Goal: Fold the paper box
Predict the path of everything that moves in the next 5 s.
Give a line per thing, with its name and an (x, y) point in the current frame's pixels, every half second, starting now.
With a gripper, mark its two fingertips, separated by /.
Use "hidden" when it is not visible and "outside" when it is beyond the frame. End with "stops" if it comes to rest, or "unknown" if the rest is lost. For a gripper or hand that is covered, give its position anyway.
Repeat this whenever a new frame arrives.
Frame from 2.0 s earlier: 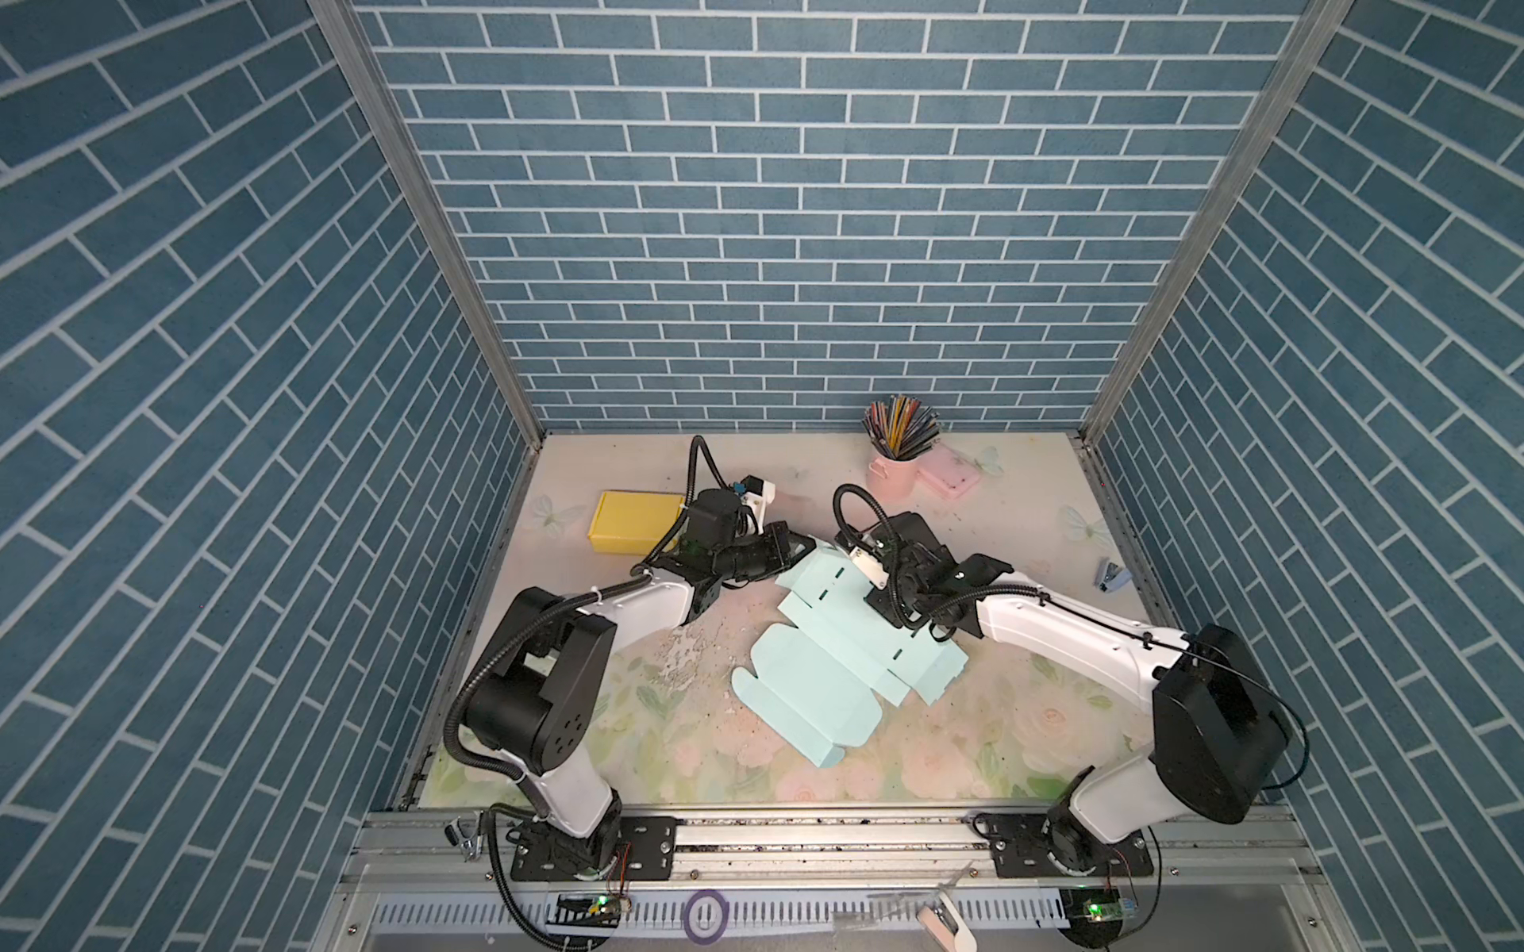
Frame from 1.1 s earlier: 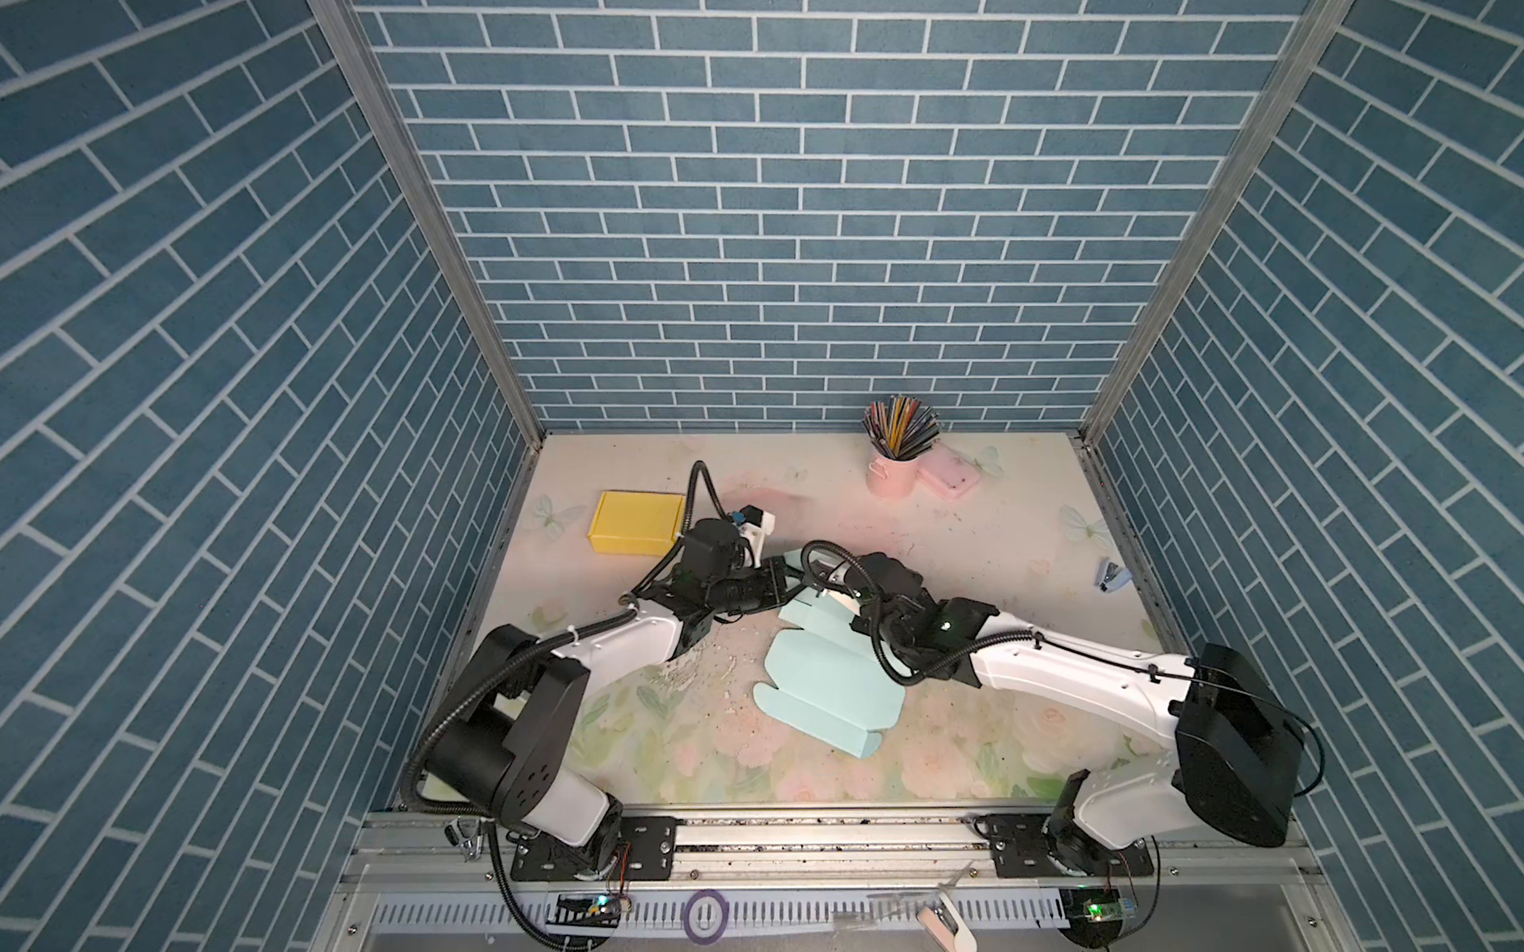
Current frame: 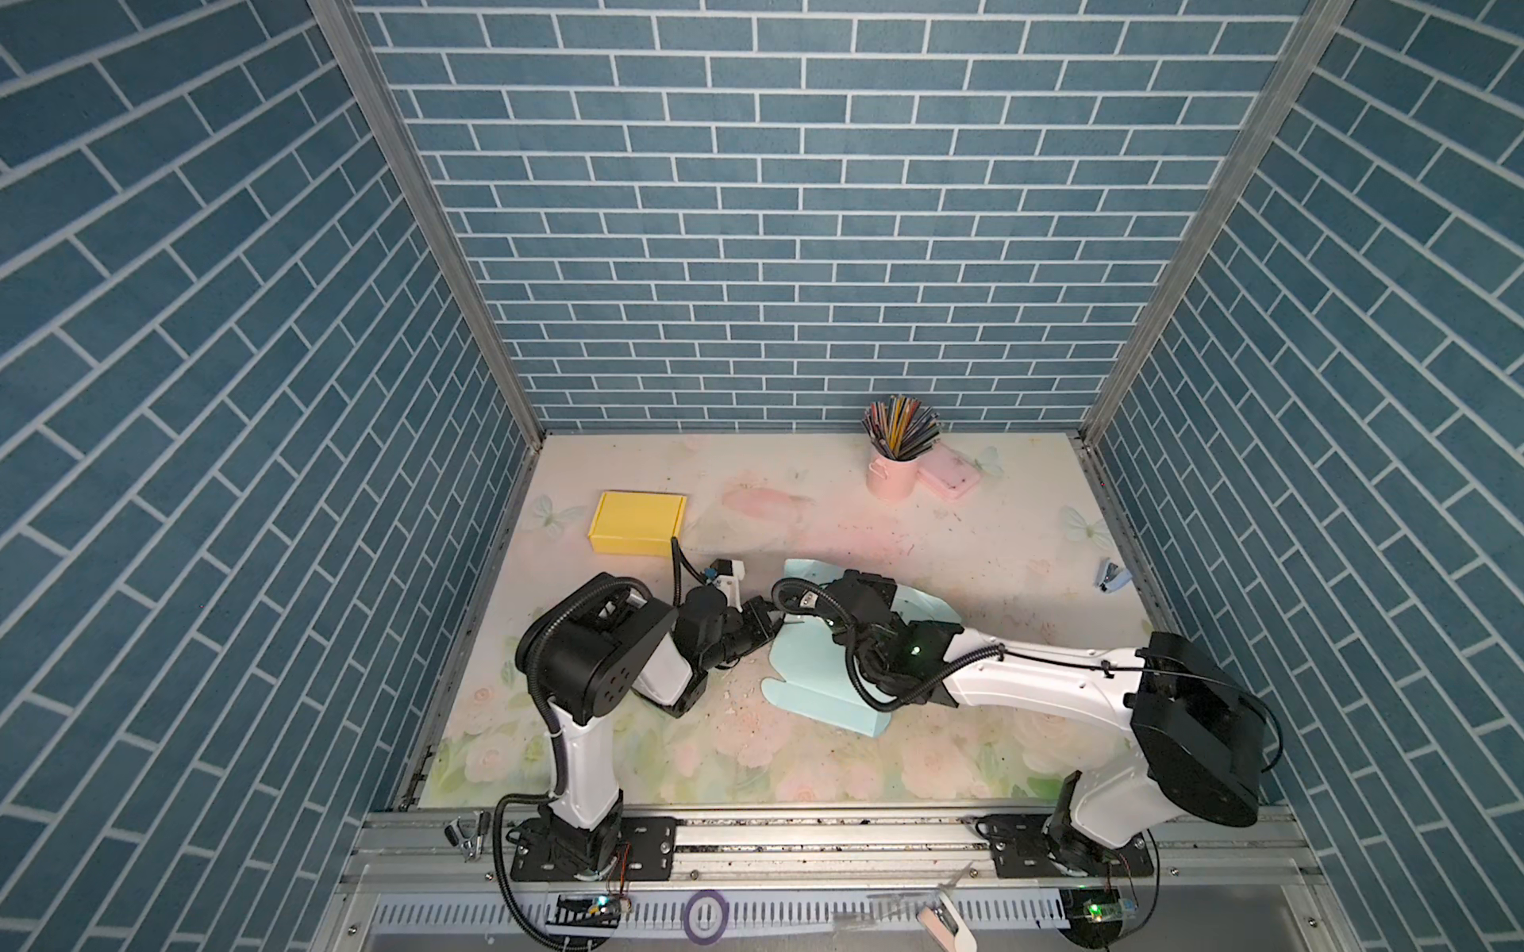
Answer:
light blue paper box: (855, 643) (855, 643) (867, 652) (869, 662) (871, 673) (872, 674) (865, 676) (853, 686) (829, 700) stops
robot's left gripper: (790, 607)/(790, 607) (788, 624)/(789, 623) (748, 603)/(752, 600) (794, 608)/(799, 605) (795, 635)/(801, 634) (794, 642)/(805, 645) (793, 633)/(808, 640) stops
robot's right gripper: (850, 575)/(850, 574) (851, 575)/(851, 574) (849, 589)/(849, 588) (845, 596)/(845, 595) (845, 601)/(845, 601) (843, 603)/(843, 602) (840, 608)/(840, 607) (836, 618)/(836, 617) (818, 653)/(821, 631) (860, 613)/(897, 582) (823, 622)/(849, 604)

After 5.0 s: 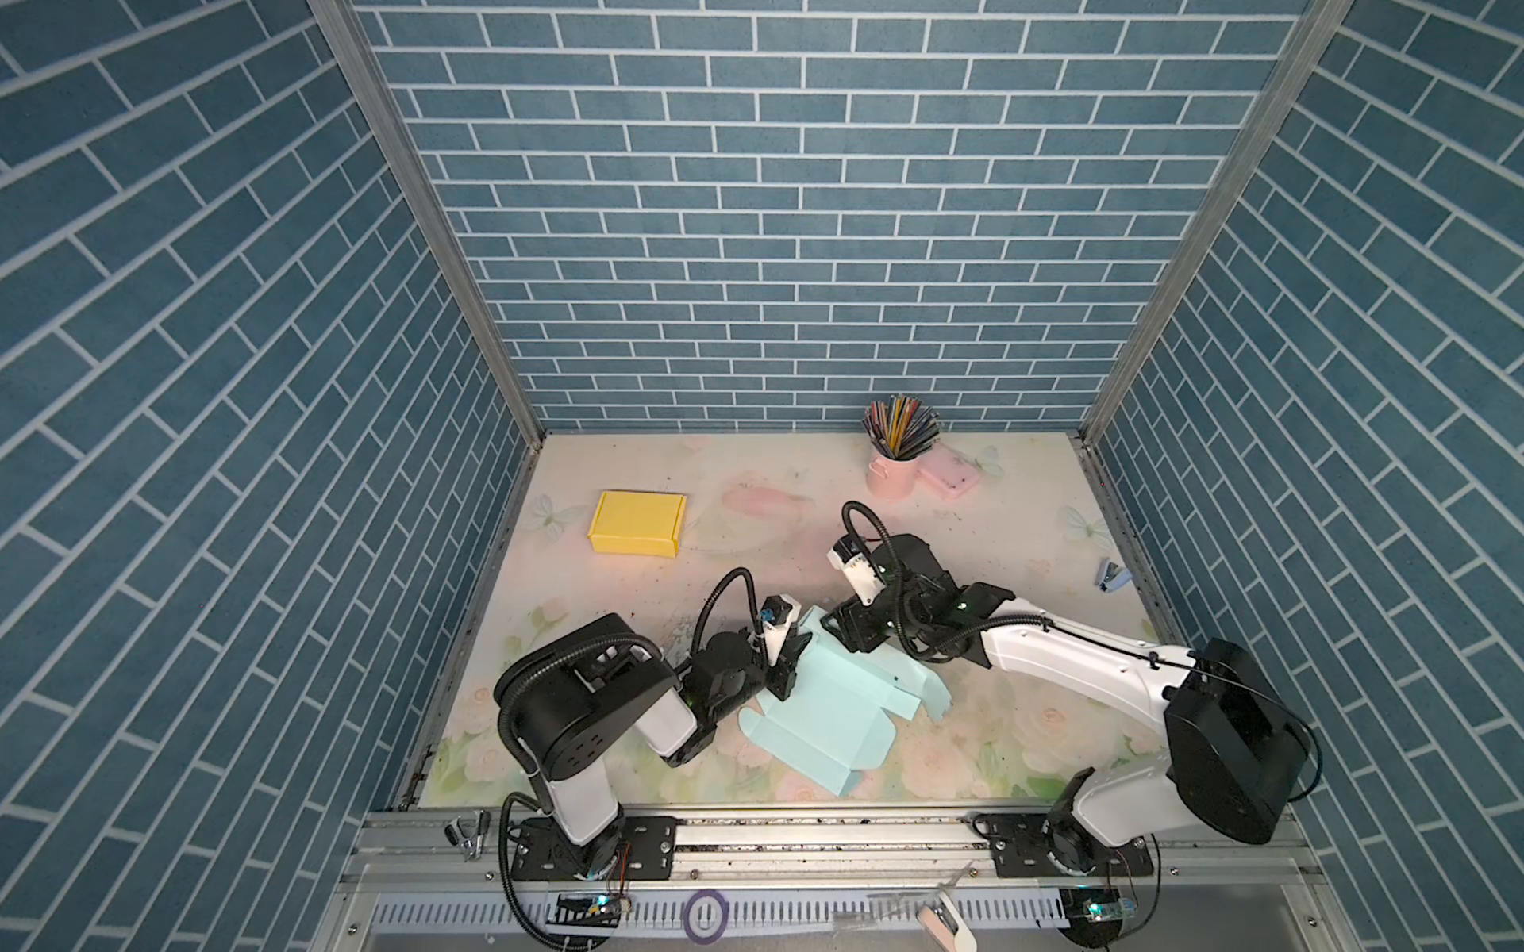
light blue paper box: (838, 695) (832, 699) (837, 700) (841, 700) (843, 700) (845, 700) (842, 658) (830, 662) (821, 663) (815, 655) (810, 648)
robot's left gripper: (806, 632)/(811, 636) (816, 620)/(822, 625) (819, 621)/(824, 625) (816, 628)/(826, 635) (819, 630)/(825, 635) (824, 630)/(827, 632) (805, 589)/(808, 590) (781, 608)/(784, 609) (780, 602)/(783, 603) (755, 603)/(758, 603) (766, 600)/(768, 600)
robot's right gripper: (823, 622)/(849, 604) (813, 622)/(835, 609) (810, 623)/(831, 613) (815, 623)/(835, 614) (818, 623)/(838, 615) (820, 621)/(840, 613) (875, 575)/(892, 565) (910, 605)/(911, 605) (878, 607)/(879, 607) (912, 640)/(929, 619) (883, 632)/(903, 613)

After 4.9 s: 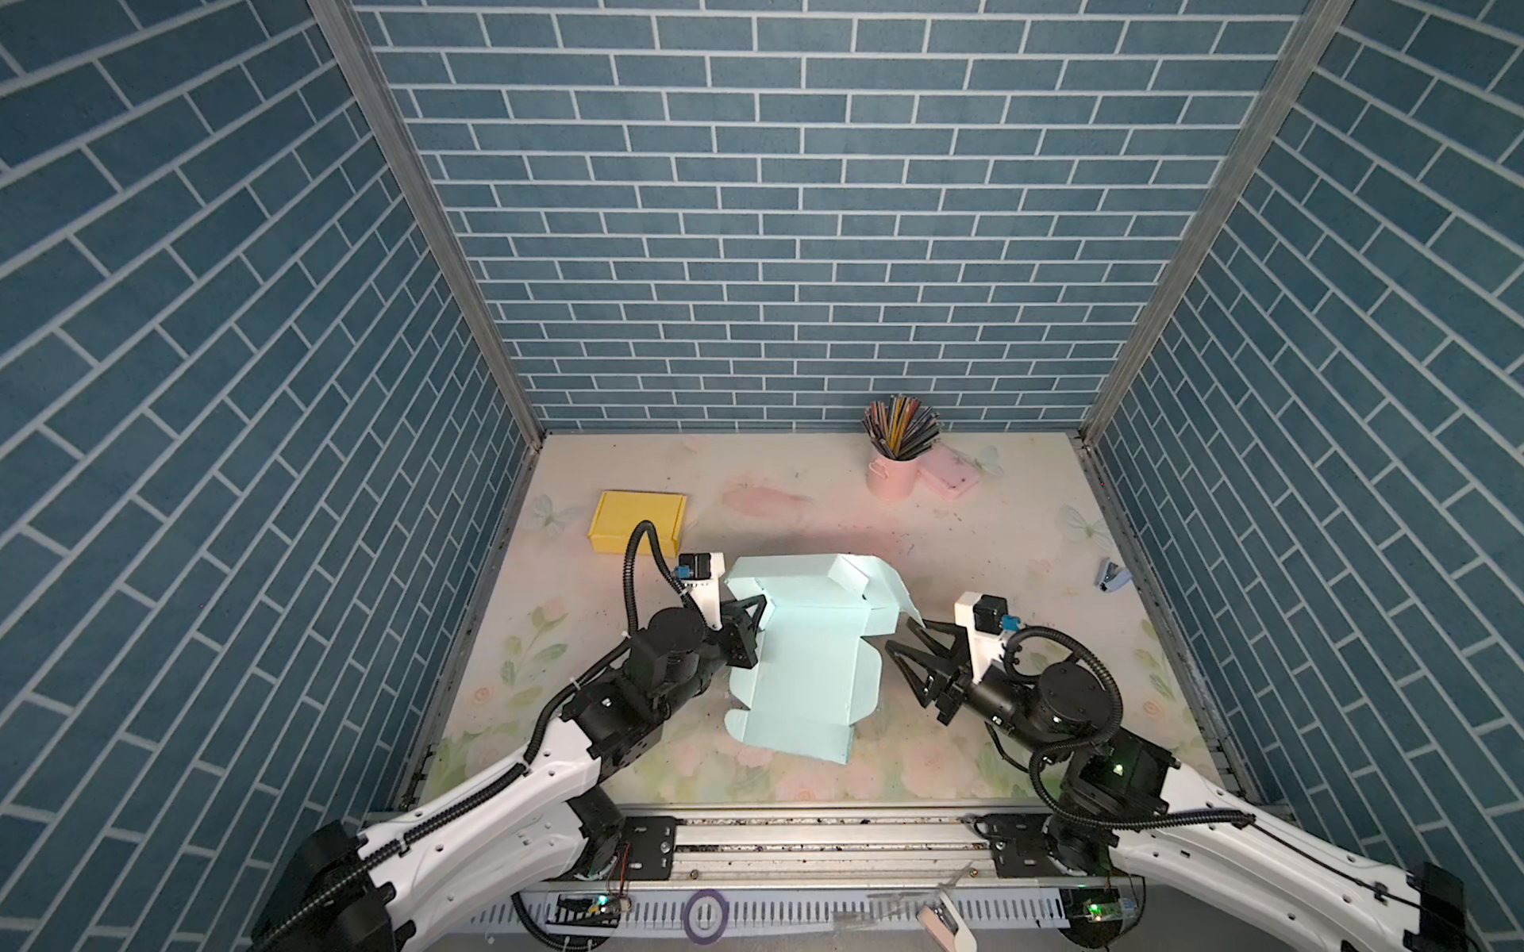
light blue paper box: (810, 650) (810, 643) (791, 640) (781, 659) (773, 667) (762, 668) (749, 671) stops
robot's left gripper: (761, 599)/(764, 599) (771, 598)/(773, 598) (737, 591)/(740, 591) (749, 609)/(751, 610) (744, 615)/(747, 615) (733, 617)/(735, 617) (714, 623)/(717, 623) stops
robot's right gripper: (888, 641)/(907, 621) (867, 600)/(884, 585) (918, 622)/(935, 595) (859, 611)/(870, 595) (822, 621)/(833, 607) (808, 621)/(825, 604) (795, 627)/(817, 607) (789, 646)/(811, 621) (783, 641)/(802, 619) (782, 606)/(797, 595) (794, 597)/(805, 591)

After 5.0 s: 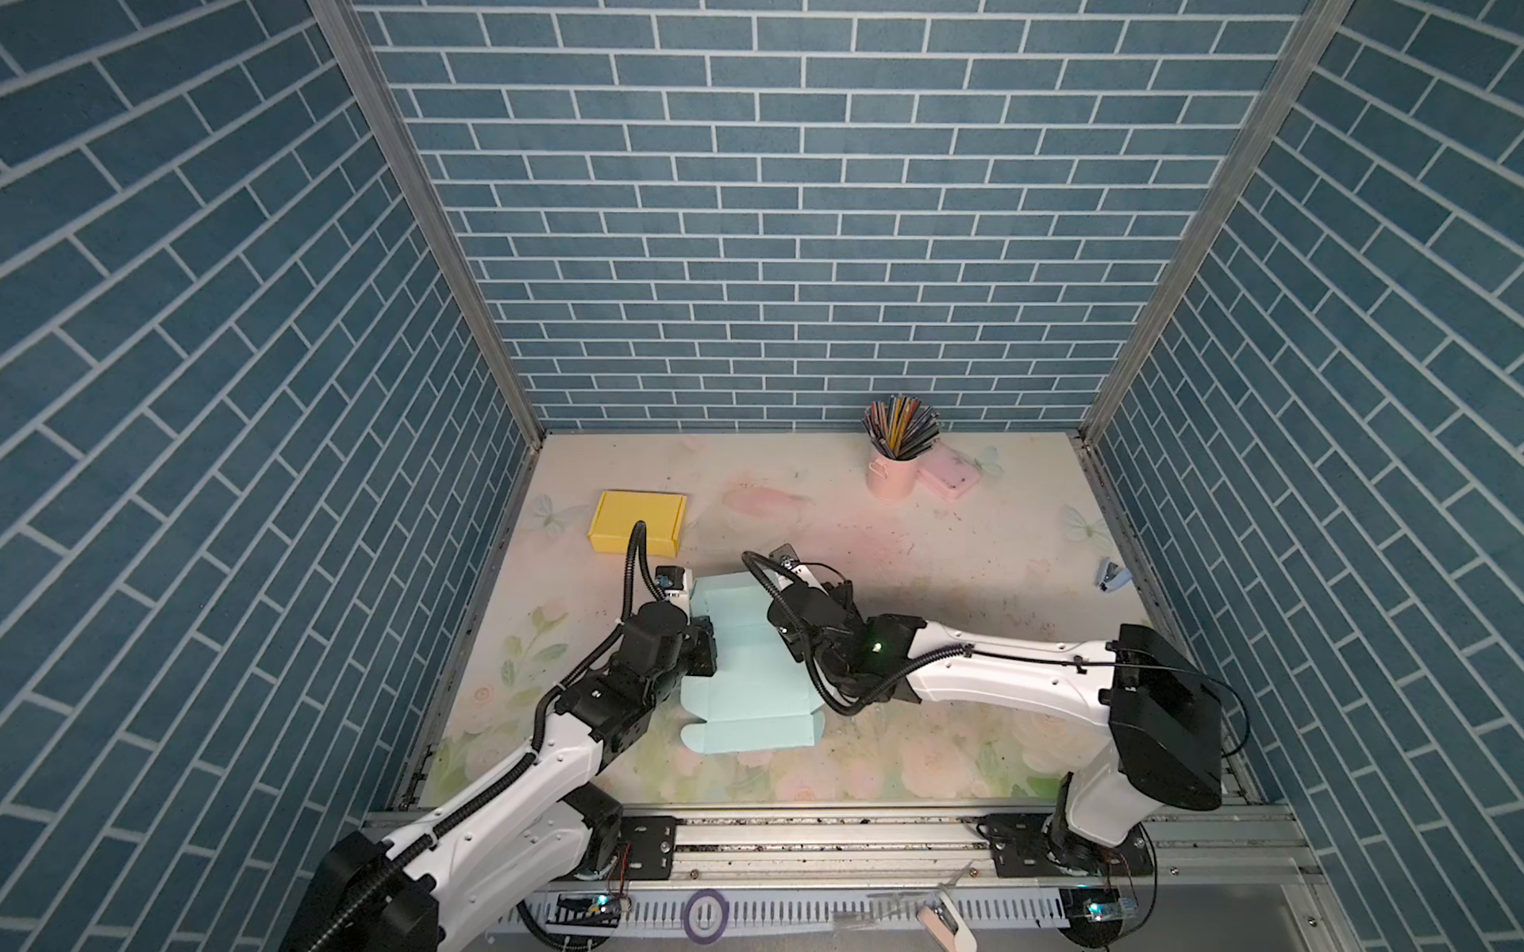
light blue paper box: (750, 662) (750, 659) (753, 658) (758, 655) (762, 658) (766, 669) (769, 678) (771, 678) (778, 661) (784, 616) (789, 604)
robot's left gripper: (707, 621)/(709, 621) (704, 620)/(707, 620) (705, 621)/(708, 621) (715, 611)/(717, 611) (714, 616)/(716, 617) (726, 624)/(729, 625) (737, 625)/(746, 628) (730, 621)/(754, 631) (721, 641)/(762, 656) (687, 665)/(745, 673) (716, 645)/(774, 650)
robot's right gripper: (794, 597)/(805, 591) (789, 585)/(797, 581) (790, 580)/(794, 579) (773, 612)/(805, 592) (819, 543)/(850, 534) (793, 608)/(815, 602) (781, 588)/(814, 571) (775, 645)/(809, 606) (805, 610)/(834, 592) (821, 589)/(849, 582) (836, 607)/(865, 599)

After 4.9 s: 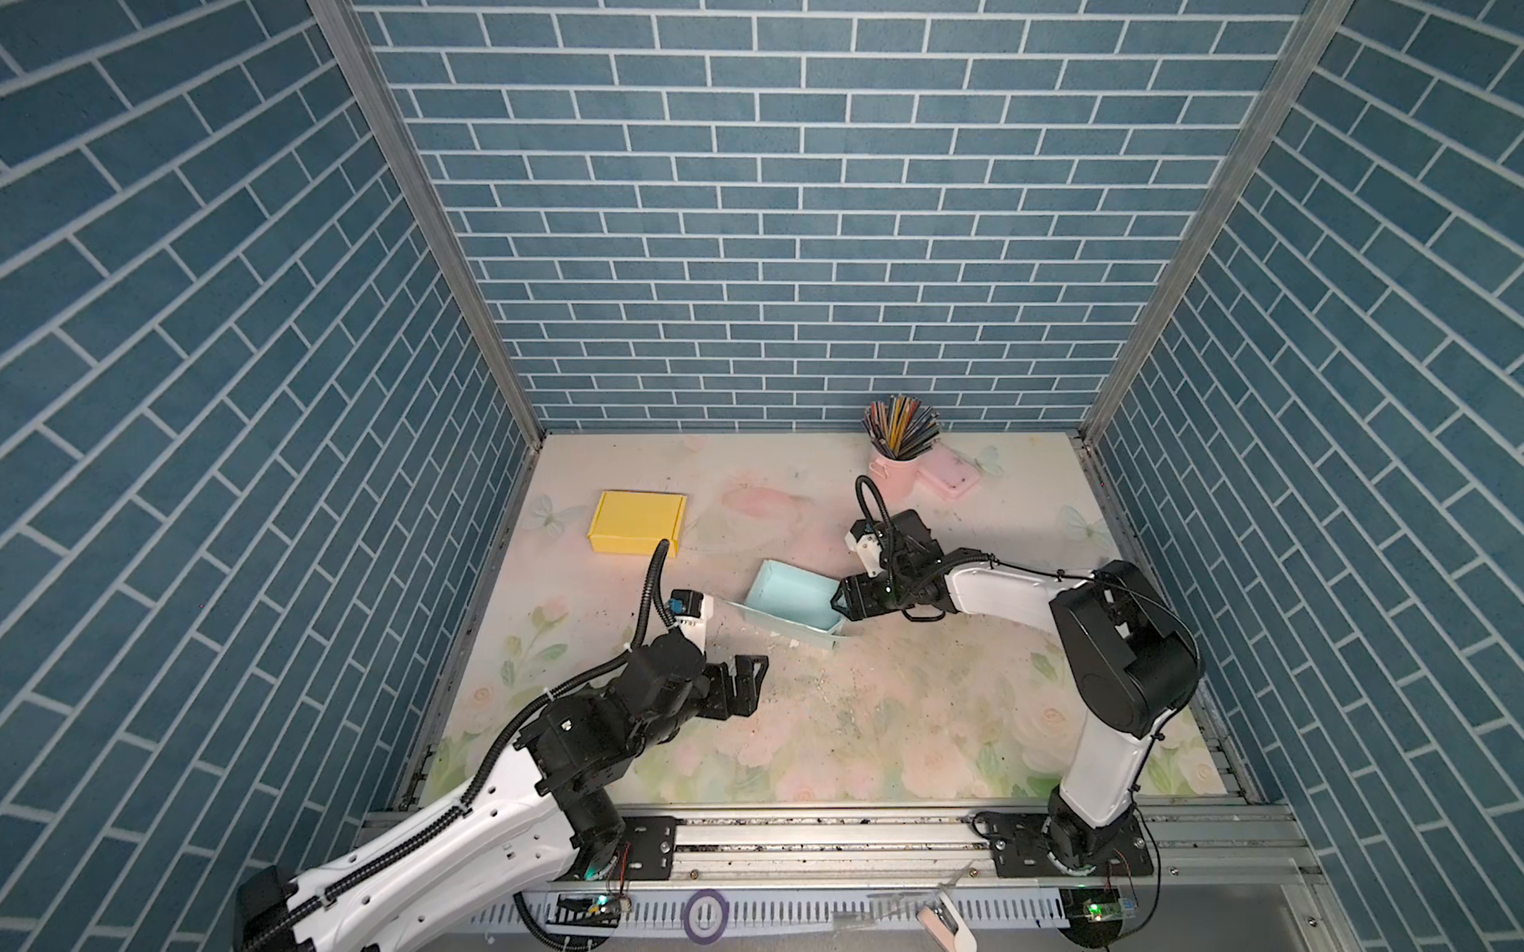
light blue paper box: (788, 605) (793, 603) (799, 603) (806, 606) (798, 615) (793, 654) (786, 675) (791, 652) (807, 635) (810, 628) (808, 622)
robot's left gripper: (709, 655)/(767, 661) (737, 605)/(783, 603) (733, 618)/(782, 609) (751, 615)/(775, 610) (753, 603)/(754, 603) (774, 616)/(775, 616) (780, 625)/(780, 626) (717, 610)/(765, 646) (717, 618)/(767, 636) (743, 603)/(769, 615) (749, 608)/(755, 611)
robot's right gripper: (832, 604)/(861, 597) (824, 623)/(854, 611) (833, 603)/(864, 590) (848, 609)/(879, 597) (857, 621)/(882, 593) (835, 627)/(852, 586) (822, 613)/(826, 600) (838, 616)/(839, 615) (856, 601)/(857, 601) (857, 593)/(857, 592) (859, 593)/(863, 588)

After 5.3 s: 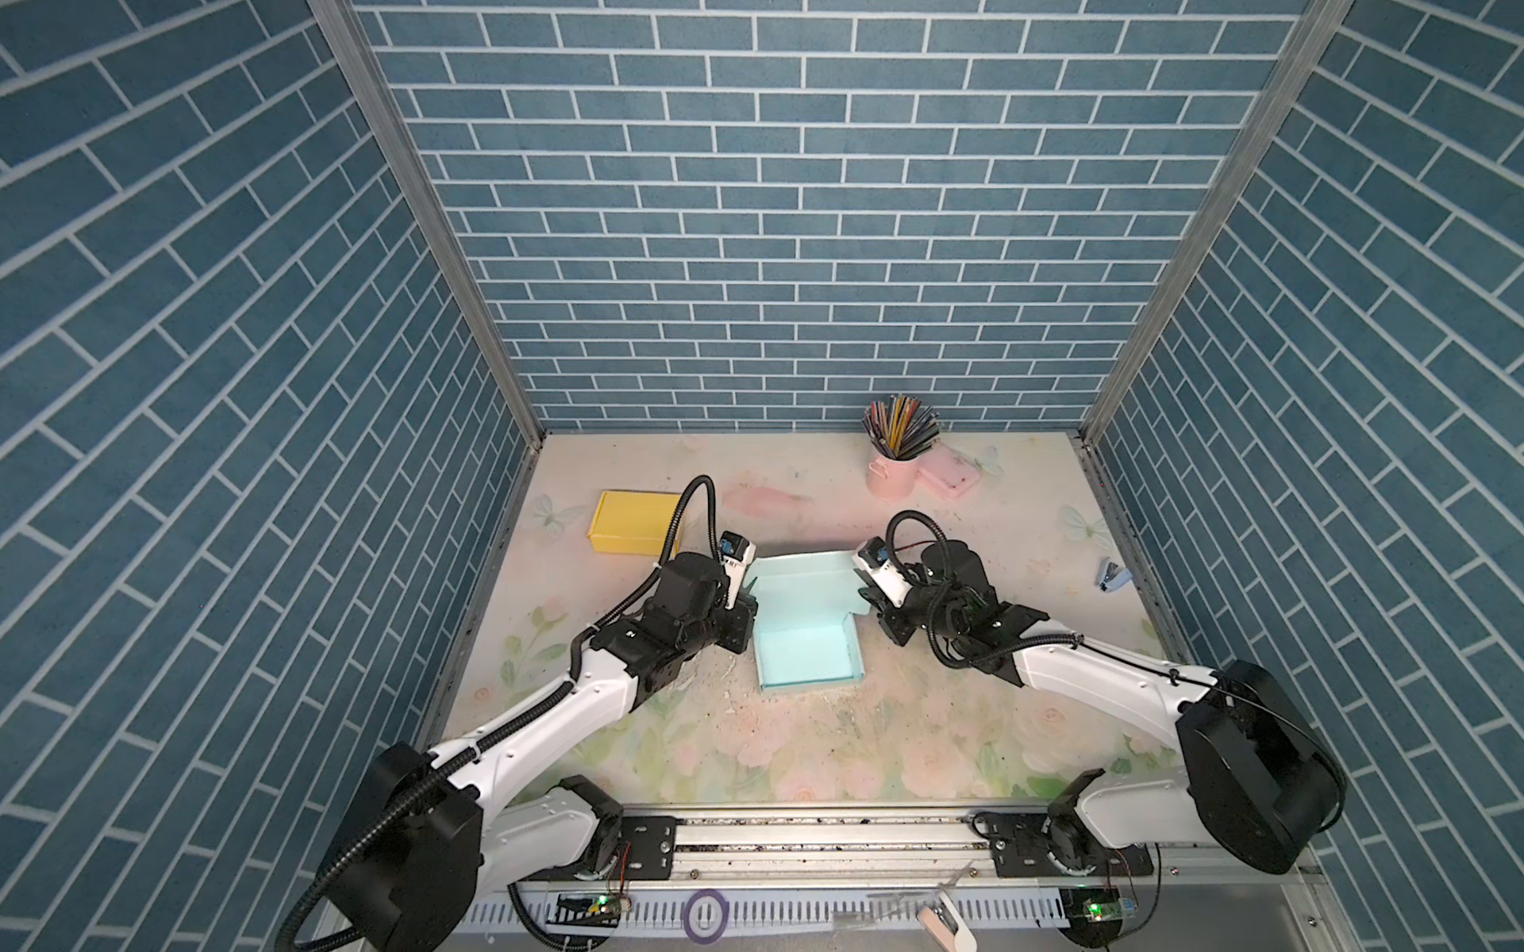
light blue paper box: (807, 619) (801, 599) (796, 582) (801, 576) (814, 605) (830, 615) (837, 620) stops
robot's left gripper: (752, 600)/(753, 600) (749, 586)/(750, 587) (755, 556)/(755, 556) (757, 565)/(757, 565) (767, 590)/(767, 591) (784, 604)/(784, 605) (782, 619)/(795, 625) (768, 637)/(814, 670) (755, 620)/(808, 649) (761, 599)/(797, 605) (764, 612)/(792, 618)
robot's right gripper: (861, 591)/(864, 588) (846, 580)/(849, 578) (840, 570)/(846, 565) (837, 568)/(844, 563) (845, 606)/(856, 597) (868, 633)/(891, 614) (857, 542)/(888, 530) (844, 606)/(868, 597) (842, 607)/(865, 598) (840, 607)/(861, 599) (852, 610)/(873, 601)

